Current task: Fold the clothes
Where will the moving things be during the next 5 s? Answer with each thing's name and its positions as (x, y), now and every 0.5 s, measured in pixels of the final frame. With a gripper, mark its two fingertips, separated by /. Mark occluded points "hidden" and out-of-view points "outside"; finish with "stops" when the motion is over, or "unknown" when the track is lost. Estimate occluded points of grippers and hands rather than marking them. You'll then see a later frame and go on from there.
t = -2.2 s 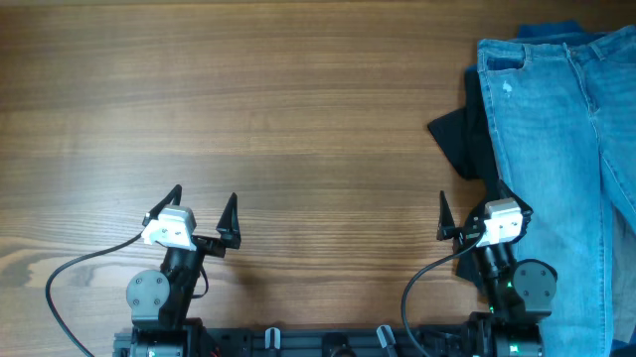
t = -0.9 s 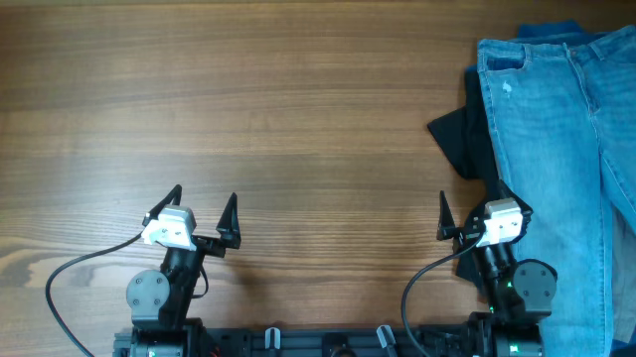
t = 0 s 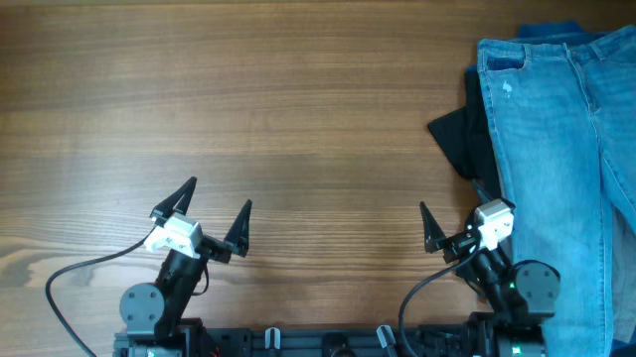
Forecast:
light blue jeans: (568, 174) (568, 174) (568, 174) (568, 174) (568, 174) (525, 181) (417, 199) (353, 210) (353, 210) (304, 211) (231, 211)
robot's left gripper: (196, 179)/(247, 200) (164, 153)/(220, 155) (175, 144)/(226, 138) (181, 148)/(230, 140) (181, 148)/(230, 140) (182, 148)/(230, 140) (38, 113)/(120, 92) (189, 99)/(219, 94) (249, 106)/(259, 106) (180, 113)/(180, 113) (49, 128)/(53, 124)
robot's right gripper: (421, 205)/(470, 182) (435, 152)/(482, 147) (461, 81)/(497, 89) (485, 97)/(507, 106) (483, 106)/(502, 112) (532, 67)/(532, 68) (209, 186)/(229, 155) (449, 17)/(494, 28) (442, 48)/(480, 67) (413, 83)/(450, 94) (415, 93)/(432, 97)

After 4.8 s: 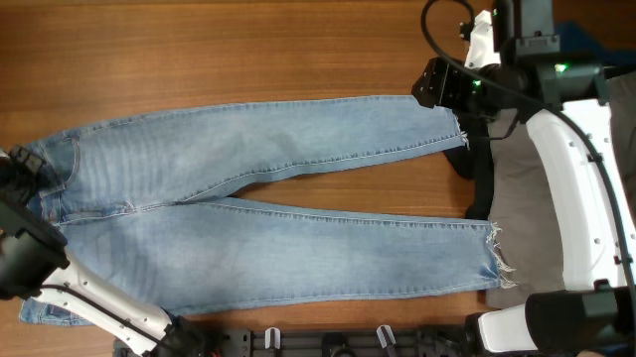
light blue jeans: (231, 211) (231, 211) (229, 207) (229, 201) (229, 180) (229, 180) (229, 161) (229, 157) (227, 152) (225, 147) (225, 145)
robot's left gripper: (49, 178)/(50, 177) (145, 119)/(151, 116) (195, 126)/(207, 123) (245, 106)/(245, 106) (194, 80)/(205, 78) (131, 183)/(131, 182) (120, 125)/(126, 120) (83, 194)/(83, 194) (43, 222)/(45, 219) (39, 228)/(54, 203) (32, 223)/(49, 193)
robot's right gripper: (412, 90)/(449, 100) (398, 118)/(398, 119) (390, 53)/(392, 54) (416, 76)/(420, 78) (411, 92)/(423, 97) (402, 109)/(414, 113) (402, 116)/(416, 121) (384, 125)/(401, 129) (399, 192)/(415, 199) (399, 159)/(400, 159) (429, 187)/(449, 201)

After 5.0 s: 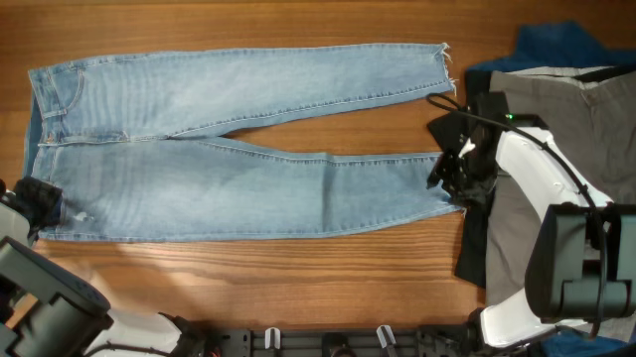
light blue jeans: (225, 145) (225, 145) (222, 142) (219, 140) (219, 140) (217, 142) (211, 159) (213, 156) (209, 158) (207, 159) (200, 162)
robot's left gripper: (32, 223)/(49, 193) (39, 230)/(57, 198) (41, 232)/(59, 199) (51, 245)/(73, 205) (69, 228)/(72, 223) (4, 234)/(5, 233) (8, 203)/(9, 203) (35, 220)/(38, 217) (17, 233)/(33, 215) (18, 229)/(33, 212) outside
robot's right gripper: (429, 187)/(449, 201) (430, 202)/(445, 211) (416, 203)/(431, 215) (435, 169)/(436, 169) (435, 167)/(436, 167) (472, 96)/(473, 97) (442, 56)/(442, 56) (425, 51)/(426, 52) (398, 49)/(428, 63) (404, 67)/(430, 77) (403, 68)/(431, 79)

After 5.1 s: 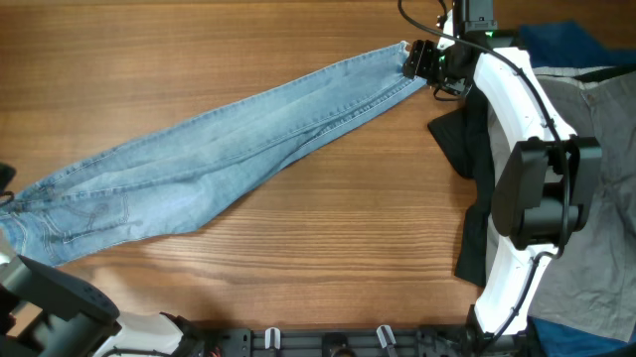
light blue jeans: (199, 163) (192, 170) (185, 177) (183, 179) (183, 179) (183, 179) (192, 174) stops
robot's left gripper: outside (42, 234)/(42, 233) (30, 264)/(32, 261) outside/(19, 236) (33, 233)/(34, 231) (84, 255)/(86, 251) stops
robot's right gripper: (403, 68)/(431, 79) (403, 75)/(432, 86) (403, 76)/(432, 87) (403, 79)/(432, 90) (401, 60)/(425, 70) (368, 70)/(388, 81) (401, 47)/(401, 48) (404, 47)/(416, 62) (377, 108)/(377, 108) (286, 157)/(287, 156) (320, 56)/(322, 55)

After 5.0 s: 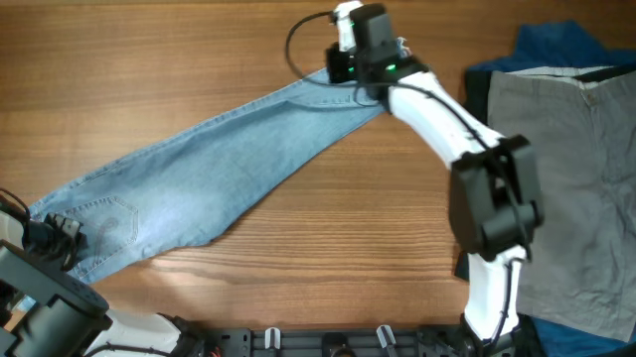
light blue jeans: (194, 175) (194, 175) (194, 175) (194, 174) (195, 172) (195, 172) (202, 169) (257, 147) (285, 138) (277, 144) (268, 150)
robot's left gripper: (82, 256)/(86, 247) (82, 256)/(86, 247) (83, 258)/(88, 247) (84, 260)/(90, 247) (91, 228)/(103, 210) (107, 191)/(128, 176) (115, 192)/(136, 178) (110, 187)/(131, 172) (66, 177)/(87, 156) (68, 179)/(89, 158) (78, 174)/(99, 154)
robot's right gripper: (327, 56)/(331, 55) (317, 106)/(317, 106) (381, 65)/(381, 65) (369, 45)/(369, 45) (397, 61)/(423, 66) (408, 67)/(433, 72) (391, 78)/(396, 80) outside (260, 103)/(261, 103) (208, 154)/(209, 153) (236, 123)/(249, 117)

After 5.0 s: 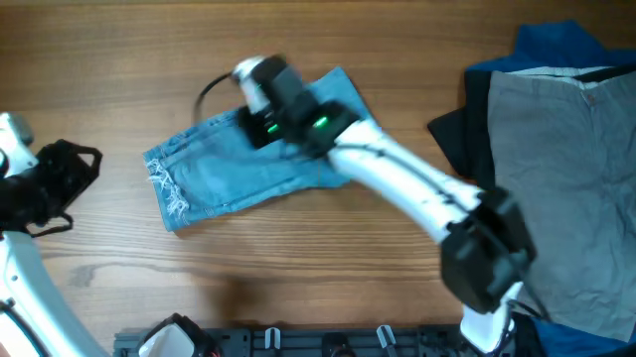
light blue jeans: (268, 150) (270, 151) (268, 154) (262, 156) (261, 156) (258, 165) (268, 168) (287, 166) (305, 164) (313, 164) (313, 166)
robot's left gripper: (78, 174)/(99, 154) (188, 167)/(188, 167) (207, 197)/(214, 192) (135, 186)/(174, 156) (153, 200)/(181, 184) (140, 198)/(141, 197) (211, 152)/(212, 152) (203, 133)/(205, 132) (298, 139)/(305, 140) (271, 142)/(287, 141) (274, 188)/(287, 186)
robot's right gripper: (236, 123)/(249, 117) (356, 147)/(357, 147) (347, 147)/(349, 146) (294, 192)/(295, 192) (294, 193)/(295, 192) (305, 188)/(307, 187) (347, 139)/(349, 139) (360, 144)/(362, 144) (361, 145)/(362, 145) (362, 131)/(369, 130) (343, 179)/(343, 179)

